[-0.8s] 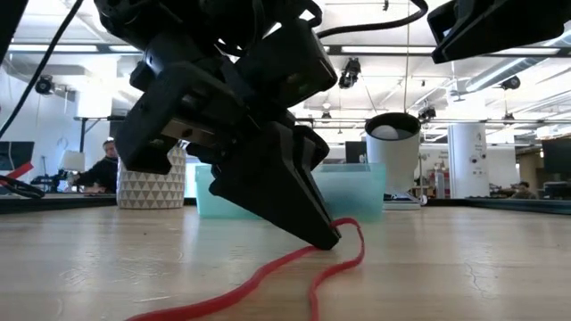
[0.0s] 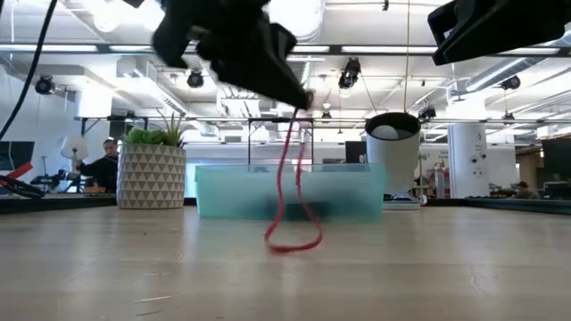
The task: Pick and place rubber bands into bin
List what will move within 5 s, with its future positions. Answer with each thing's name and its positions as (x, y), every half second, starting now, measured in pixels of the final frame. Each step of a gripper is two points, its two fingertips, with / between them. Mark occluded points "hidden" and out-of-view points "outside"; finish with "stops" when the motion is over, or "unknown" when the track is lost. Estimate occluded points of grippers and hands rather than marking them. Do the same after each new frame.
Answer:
red rubber band: (294, 185) (292, 152) (288, 156) (285, 174) (286, 169) (288, 171) hidden hidden hidden hidden hidden
robot's left gripper: (309, 111)/(309, 111) (297, 77)/(297, 77) (287, 133)/(287, 133) (282, 147)/(282, 147) (291, 138)/(291, 138) (291, 139)/(291, 140) (294, 134)/(297, 134) (258, 73)/(257, 69) (196, 72)/(192, 67) (185, 82)/(180, 78) (170, 89)/(164, 86)
robot's right gripper: (444, 62)/(437, 64) (443, 60)/(436, 61) (445, 64)/(438, 66) (442, 57)/(435, 59) (442, 57)/(435, 59) (443, 58)/(435, 60) (434, 52)/(427, 54) (418, 43)/(415, 44) (450, 47)/(446, 51) (460, 85)/(456, 88) (463, 88)/(458, 91)

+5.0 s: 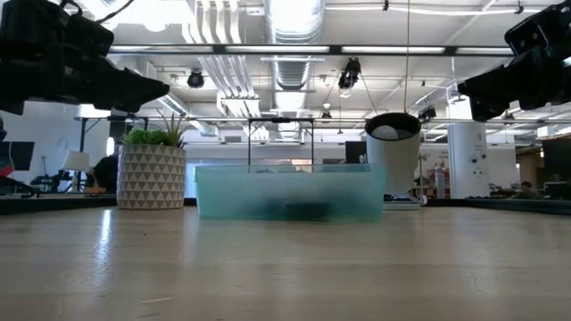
robot's left gripper: (170, 89)/(164, 86) (147, 76)/(139, 72) (139, 88)/(128, 85) (140, 98)/(128, 96) (140, 105)/(128, 102) (140, 103)/(128, 100) (141, 106)/(131, 101) stops
robot's right gripper: (463, 88)/(458, 91) (463, 88)/(458, 90) (464, 88)/(459, 91) (461, 94)/(456, 96) (470, 58)/(464, 61) (458, 60)/(454, 62) (454, 65)/(450, 67) stops

